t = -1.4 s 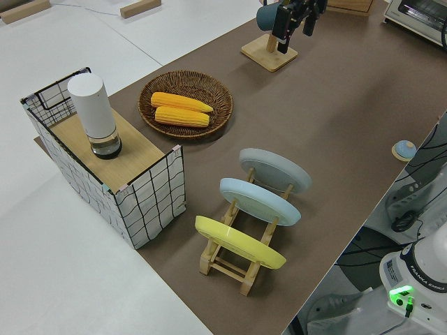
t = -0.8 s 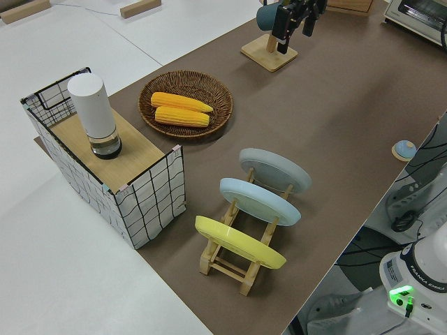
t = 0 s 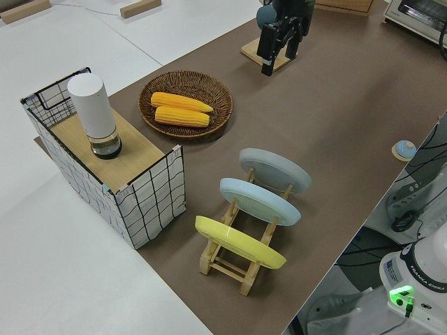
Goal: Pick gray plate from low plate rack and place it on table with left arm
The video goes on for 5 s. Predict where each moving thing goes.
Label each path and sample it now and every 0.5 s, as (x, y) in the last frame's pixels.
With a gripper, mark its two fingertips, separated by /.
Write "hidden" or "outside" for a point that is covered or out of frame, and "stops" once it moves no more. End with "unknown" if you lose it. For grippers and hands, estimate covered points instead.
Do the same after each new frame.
gray plate: (275, 171) (275, 171) (275, 171) (275, 171) (275, 170) (276, 169) (278, 160) (283, 143) (292, 129) (304, 116) (315, 104)
black robot gripper: (267, 75)/(291, 58) (261, 137)/(284, 114) (260, 163)/(282, 138) (260, 179)/(281, 154) (264, 177)/(278, 160) (268, 173)/(275, 164) (273, 161)/(276, 157) (278, 143)/(282, 139) (286, 129)/(290, 125) (296, 117)/(299, 113) (305, 104)/(308, 101)

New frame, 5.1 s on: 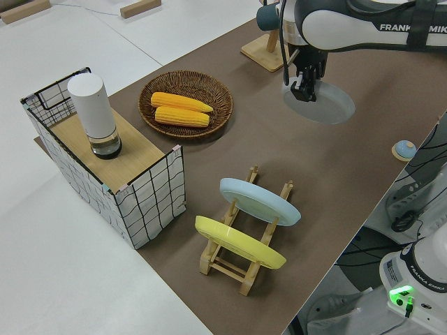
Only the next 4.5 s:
gray plate: (318, 100) (320, 105) (321, 110) (322, 115) (321, 117) (318, 122) (315, 127) (312, 132) stops
black robot gripper: (307, 101)/(311, 98) (308, 108)/(311, 104) (308, 114)/(311, 111) (308, 120)/(312, 116) (309, 121)/(312, 118) (302, 116)/(311, 107) (293, 109)/(309, 94) (285, 101)/(308, 80) (280, 72)/(302, 52) (277, 57)/(300, 37)

